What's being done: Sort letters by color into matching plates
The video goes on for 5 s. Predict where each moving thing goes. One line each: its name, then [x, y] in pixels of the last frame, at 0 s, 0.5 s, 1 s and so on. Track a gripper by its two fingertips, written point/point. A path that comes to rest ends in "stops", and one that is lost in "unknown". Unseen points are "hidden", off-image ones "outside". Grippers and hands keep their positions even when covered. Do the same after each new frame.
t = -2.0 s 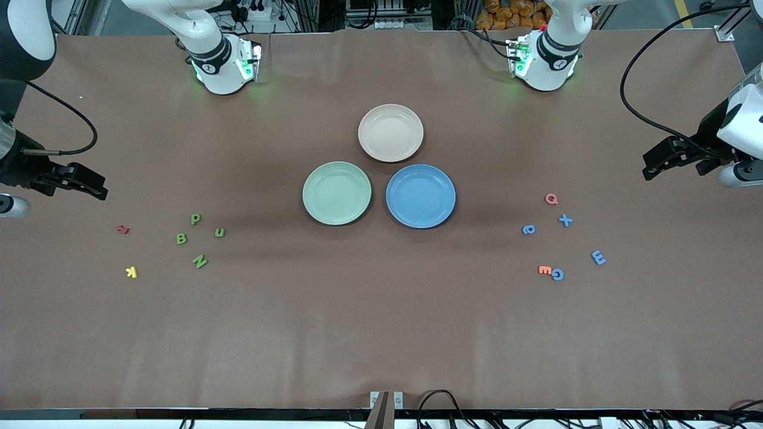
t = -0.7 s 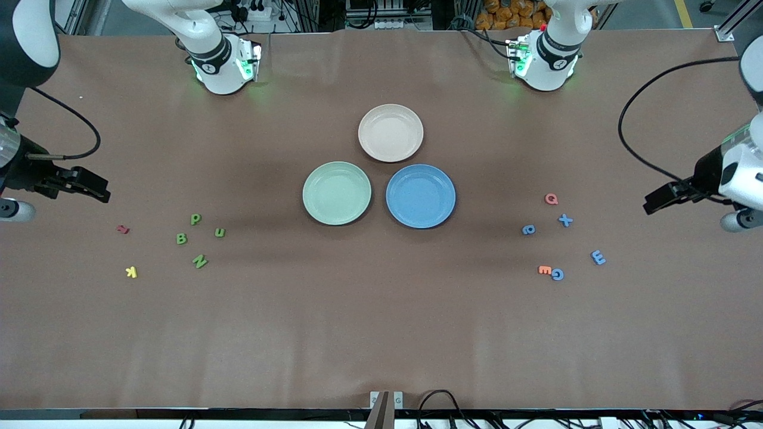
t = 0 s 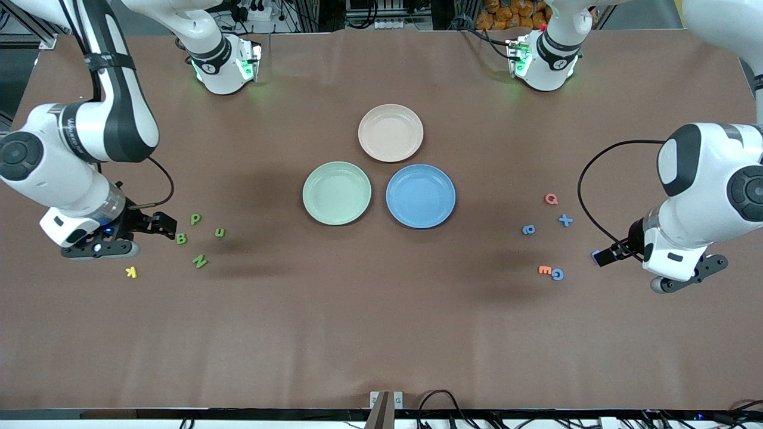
robot's left gripper: [601, 260]/[636, 243] [579, 284]/[608, 266] [561, 292]/[586, 274] [560, 293]/[582, 272] [556, 288]/[577, 266] [555, 289]/[576, 266] [554, 287]/[574, 265] [550, 287]/[570, 265] stops
robot's right gripper: [132, 239]/[171, 236] [159, 233]/[193, 225] [153, 235]/[187, 222] [155, 234]/[186, 221] [170, 236]/[199, 223] [167, 237]/[196, 223] [167, 240]/[195, 226] [165, 242]/[193, 228] [167, 244]/[193, 231] [171, 244]/[192, 233] [173, 244]/[187, 237]

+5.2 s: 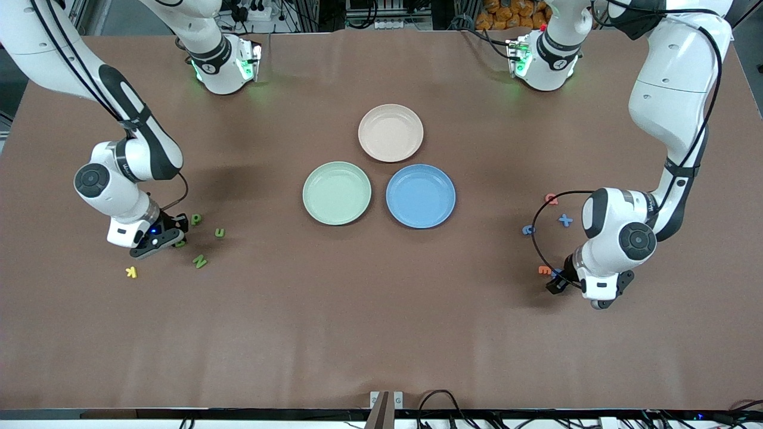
green letter B: [180, 241] [180, 242] hidden hidden hidden [329, 190] [335, 196] stops
rounded blue letter: [557, 274] [555, 274] [555, 275] [557, 276] [564, 278] [567, 274] [571, 268] hidden hidden hidden hidden
robot's left gripper: [551, 287]/[566, 270] [553, 285]/[562, 275] [552, 284]/[560, 277] [555, 287]/[563, 279] [564, 288]/[573, 281] [568, 283]/[578, 276] [568, 270]/[579, 264] [547, 255]/[559, 249] [526, 244]/[538, 238] [494, 226]/[506, 218] [461, 211]/[472, 204]
robot's right gripper: [174, 244]/[183, 239] [174, 245]/[183, 241] [191, 243]/[201, 241] [233, 231]/[242, 230] [285, 210]/[294, 210] [320, 188]/[329, 188] [318, 183]/[339, 183] [295, 193]/[326, 192] [248, 216]/[280, 211] [195, 225]/[226, 223] [170, 221]/[201, 218]

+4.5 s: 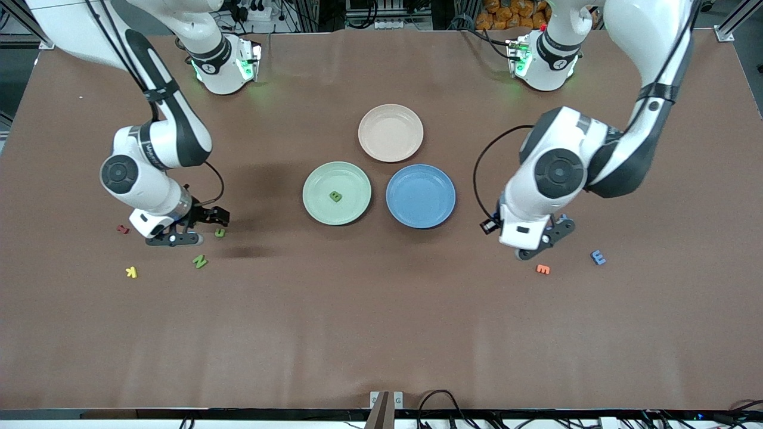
robot's left gripper: [493, 225]/[505, 218] [461, 211]/[472, 204] [426, 204]/[437, 198] [414, 206]/[424, 200] [406, 207]/[416, 200] [400, 204]/[410, 197] [397, 209]/[410, 198] [394, 215]/[418, 196] [423, 220]/[447, 197] [450, 226]/[479, 204] [481, 231]/[515, 213]
robot's right gripper: [194, 225]/[226, 223] [169, 221]/[201, 218] [166, 221]/[197, 217] [175, 221]/[204, 216] [179, 218]/[208, 213] [181, 216]/[208, 211] [183, 217]/[208, 212] [185, 218]/[206, 214] [189, 219]/[200, 217] [190, 219]/[199, 217] [196, 222]/[205, 220]

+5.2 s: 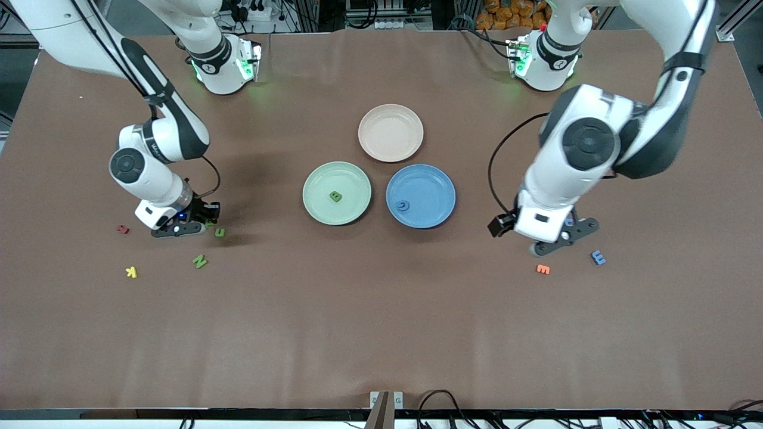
green letter P: [210, 222] [258, 210] [310, 191] [336, 183] stops
robot's left gripper: [499, 233]/[534, 217] [525, 248]/[555, 233] [544, 240]/[573, 228] [561, 231]/[594, 224] [583, 236]/[615, 226] [588, 251]/[615, 233] [597, 259]/[622, 239] [599, 266]/[622, 246] [595, 267]/[618, 248] [594, 269]/[619, 252] [592, 270]/[618, 254]
robot's right gripper: [206, 222]/[214, 221] [252, 210]/[261, 210] [307, 185]/[316, 185] [327, 177]/[336, 178] [313, 178]/[341, 182] [270, 200]/[298, 206] [224, 215]/[254, 221] [204, 223]/[233, 227] [201, 225]/[230, 229] stops

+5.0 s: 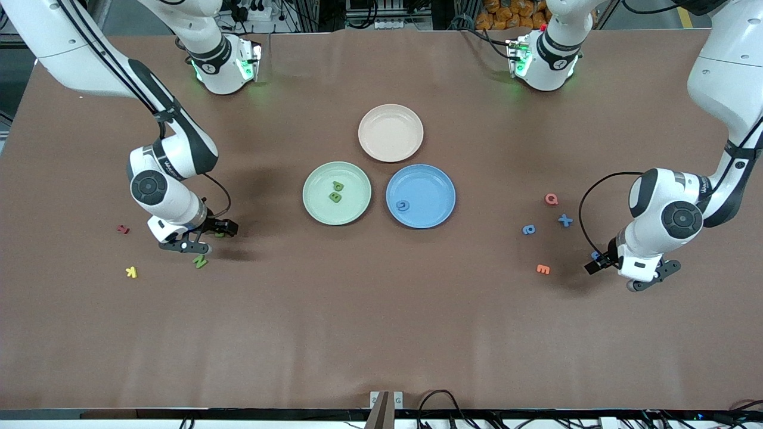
green letter U: [219, 232] [219, 232] [219, 232] hidden hidden hidden hidden hidden hidden hidden [355, 199]
blue letter E: [598, 257] [598, 257] [598, 257] [598, 257] [596, 258] [592, 259] [587, 258] [581, 253] hidden hidden hidden
robot's left gripper: [592, 270]/[618, 254] [591, 270]/[616, 256] [591, 271]/[614, 257] [590, 272]/[610, 260] [594, 269]/[600, 266] [596, 268]/[598, 267] [588, 267]/[591, 266] [578, 259]/[581, 258] [554, 244]/[557, 242] [529, 227]/[532, 226] [497, 207]/[500, 205]
robot's right gripper: [202, 231]/[231, 234] [204, 232]/[230, 234] [209, 233]/[227, 235] [213, 235]/[223, 236] [212, 235]/[221, 236] [221, 236]/[230, 237] [257, 227]/[265, 229] [309, 203]/[317, 204] [330, 190]/[339, 191] [312, 190]/[340, 194] [276, 209]/[307, 213]

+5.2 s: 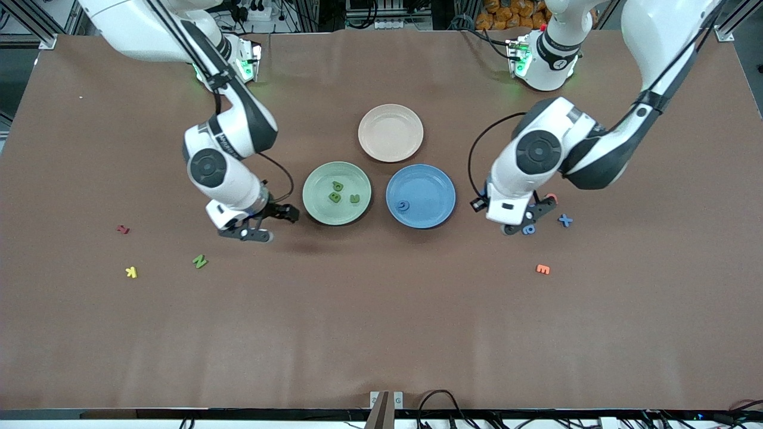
robot's left gripper: [485, 202]/[488, 200] [450, 189]/[453, 187] [437, 183]/[440, 181] [424, 184]/[430, 180] [423, 202]/[447, 185] [452, 221]/[481, 204] [493, 231]/[524, 218] [510, 241]/[540, 229] [506, 243]/[534, 230] [506, 237]/[533, 226] [513, 236]/[541, 226]
robot's right gripper: [261, 216]/[292, 220] [210, 232]/[241, 237] [173, 240]/[202, 250] [160, 254]/[188, 266] [169, 258]/[196, 271] [174, 258]/[195, 275] [176, 256]/[193, 277] [182, 254]/[196, 278] [189, 257]/[201, 282] stops

